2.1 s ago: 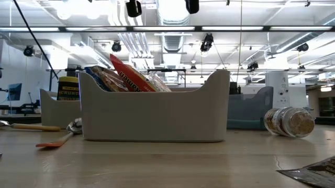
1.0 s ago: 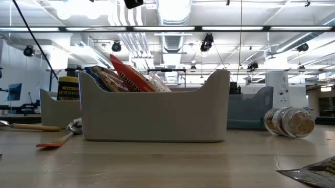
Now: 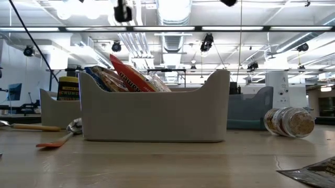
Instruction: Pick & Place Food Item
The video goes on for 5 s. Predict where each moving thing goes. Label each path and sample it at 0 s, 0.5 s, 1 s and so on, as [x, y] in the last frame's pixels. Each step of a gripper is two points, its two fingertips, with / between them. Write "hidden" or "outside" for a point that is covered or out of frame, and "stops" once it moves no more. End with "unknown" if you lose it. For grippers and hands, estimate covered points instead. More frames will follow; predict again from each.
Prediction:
robot's left gripper: outside [111, 17]/[111, 17] [93, 31]/[96, 17] [92, 38]/[96, 20] [90, 39]/[93, 22] [87, 40]/[91, 23] [87, 41]/[91, 24] [92, 40]/[97, 24] [102, 35]/[106, 18] [101, 37]/[107, 21] [99, 38]/[105, 23]
robot's right gripper: outside [236, 2]/[238, 8] [287, 16]/[290, 22] outside outside outside outside [304, 43]/[304, 43] [222, 51]/[222, 51] [210, 89]/[210, 89] [209, 101]/[209, 102]

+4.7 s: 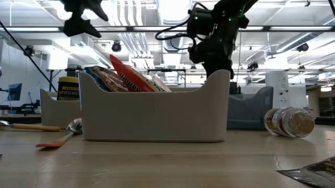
robot's left gripper: [100, 38]/[106, 22] [99, 39]/[105, 23] [92, 54]/[100, 41] [110, 41]/[114, 26] [115, 26]/[115, 7] [113, 28]/[114, 9] [104, 32]/[104, 12] [69, 32]/[60, 7] [15, 54]/outside outside outside
robot's right gripper: [208, 95]/[208, 95] [211, 107]/[211, 107] [215, 115]/[215, 115] [215, 115]/[215, 115] [215, 115]/[215, 115] [214, 115]/[217, 117] [212, 111]/[218, 115] [204, 66]/[210, 76] [208, 32]/[213, 45] [212, 21]/[217, 36] [219, 16]/[222, 33]

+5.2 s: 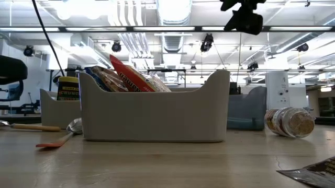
metal serving spoon: hidden hidden [109, 6] hidden hidden hidden hidden hidden [179, 22] [208, 56] [222, 77]
robot's left gripper: outside outside [105, 12]/[105, 12] [112, 3]/[112, 3] outside outside outside outside outside outside outside
robot's right gripper: [223, 11]/[226, 29] outside/[234, 7] outside outside outside [162, 2]/[161, 2] [165, 2]/[165, 2] [195, 16]/[195, 16] [217, 25]/[217, 25] [240, 56]/[240, 56] [247, 80]/[247, 81]

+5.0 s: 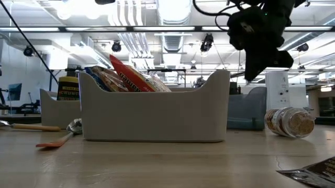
metal serving spoon: [222, 78] [228, 92] hidden hidden hidden [242, 112] stops
clear spice jar: [289, 122] [289, 122] [289, 122] [289, 122] [289, 122] [289, 122] [289, 122] [289, 122] [289, 122] [285, 122] [275, 122]
translucent blue-gray bin: [219, 109] [219, 109] [221, 109] [222, 109] [229, 109] stops
robot's right gripper: [247, 81]/[247, 81] [248, 96]/[248, 96] [248, 109]/[248, 110] [248, 108]/[249, 108] [245, 107]/[253, 111] [231, 81]/[242, 89] [247, 51]/[257, 60] [286, 40]/[301, 50] [272, 74]/[296, 80] [275, 104]/[299, 106] [264, 120]/[290, 126]

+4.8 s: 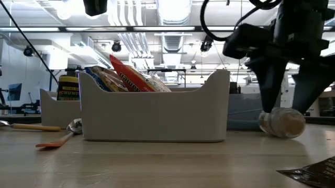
clear spice jar: [282, 122] [267, 122] [254, 122] [253, 122] [250, 113] [239, 45] [215, 7] hidden hidden hidden hidden
robot's right gripper: [267, 114]/[293, 120] [251, 120]/[275, 126] [246, 129]/[270, 136] [246, 133]/[266, 139] [238, 117]/[257, 124] [233, 45]/[250, 57] outside/[217, 10] outside outside outside outside

